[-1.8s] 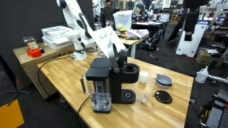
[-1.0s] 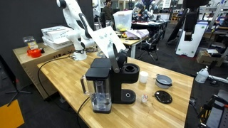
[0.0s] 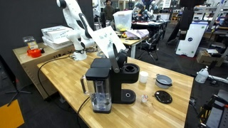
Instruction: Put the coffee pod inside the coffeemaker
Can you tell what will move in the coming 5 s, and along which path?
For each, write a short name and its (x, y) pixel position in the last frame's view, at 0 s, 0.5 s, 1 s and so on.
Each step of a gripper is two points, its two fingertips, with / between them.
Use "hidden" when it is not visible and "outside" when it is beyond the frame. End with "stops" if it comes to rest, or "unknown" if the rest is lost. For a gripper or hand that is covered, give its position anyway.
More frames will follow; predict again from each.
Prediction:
gripper: (183, 34)/(181, 39) (180, 39)/(179, 44) (180, 39)/(179, 44) (174, 42)/(175, 47) (169, 50)/(171, 55) (169, 50)/(171, 55) (170, 51)/(172, 56) (172, 65)/(176, 68) (168, 67)/(173, 71) (168, 67)/(170, 71) (163, 77)/(163, 82)

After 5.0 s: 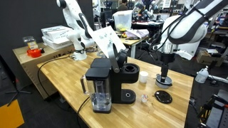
gripper: (163, 77)/(163, 82) (162, 76)/(162, 81) (158, 77)/(158, 82) (152, 84)/(154, 90) (152, 84)/(153, 90) (150, 87)/(152, 93) (148, 92)/(151, 98) (147, 92)/(149, 98) (144, 92)/(146, 98) (143, 94)/(146, 101) (143, 94)/(146, 101)

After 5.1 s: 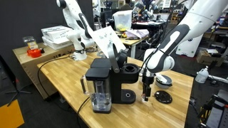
white coffee pod: (145, 98) (145, 98) (144, 98) (148, 88) (156, 80) (163, 75) (166, 72) (166, 70) (166, 68) (166, 67) (162, 65)
gripper: (144, 94)/(146, 100) (145, 97)/(147, 102) (144, 97)/(145, 101) (148, 90)/(148, 93) (157, 79)/(157, 81) (165, 74)/(164, 77) (167, 71)/(166, 74) (168, 71)/(166, 73) (168, 68)/(165, 68) (168, 68)/(165, 68) (166, 67)/(163, 67)

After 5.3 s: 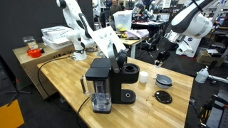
white coffee pod: (158, 64) (151, 61) (147, 59) (144, 59) (141, 60) (137, 60) (132, 61) (131, 63) (130, 65) (130, 67) (130, 69)
gripper: (160, 64)/(157, 65) (152, 61)/(151, 62) (148, 59)/(147, 60) (147, 59)/(146, 60) (141, 59)/(140, 61) (137, 60)/(138, 62) (133, 60)/(134, 62) (131, 61)/(132, 63) (131, 65)/(133, 67) (130, 66)/(132, 68) (130, 62)/(134, 65)

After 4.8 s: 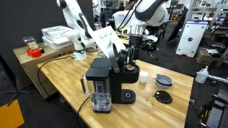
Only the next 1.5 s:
gripper: (130, 64)/(133, 66) (134, 60)/(136, 62) (146, 61)/(147, 64) (160, 66)/(158, 69)

